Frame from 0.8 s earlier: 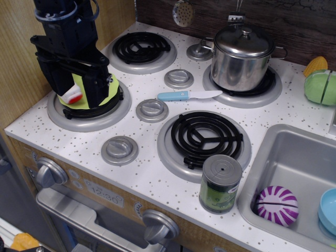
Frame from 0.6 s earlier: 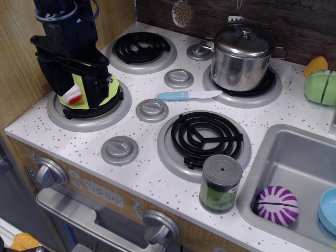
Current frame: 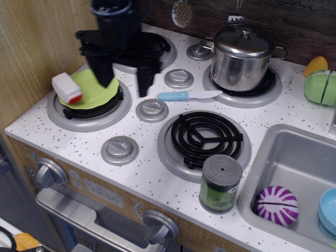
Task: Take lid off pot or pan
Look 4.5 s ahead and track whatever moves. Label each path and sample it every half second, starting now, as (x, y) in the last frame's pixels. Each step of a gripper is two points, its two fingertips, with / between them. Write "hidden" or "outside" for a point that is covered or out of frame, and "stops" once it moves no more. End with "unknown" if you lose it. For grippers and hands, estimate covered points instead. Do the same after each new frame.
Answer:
steel pot lid: (244, 41) (244, 41) (244, 41) (244, 41) (244, 41) (246, 42) (235, 41) (241, 36) (234, 40) (218, 64)
steel pot: (242, 61) (242, 61) (242, 61) (242, 61) (242, 61) (244, 63) (234, 64) (233, 66) stops
black robot gripper: (105, 87)/(143, 97) (167, 75)/(205, 83) (206, 48)/(241, 57) (225, 31)/(259, 42) (231, 32)/(262, 43) (241, 34)/(255, 38) (234, 32)/(245, 36) (241, 25)/(253, 30) (230, 31)/(243, 36) (213, 55)/(228, 59)

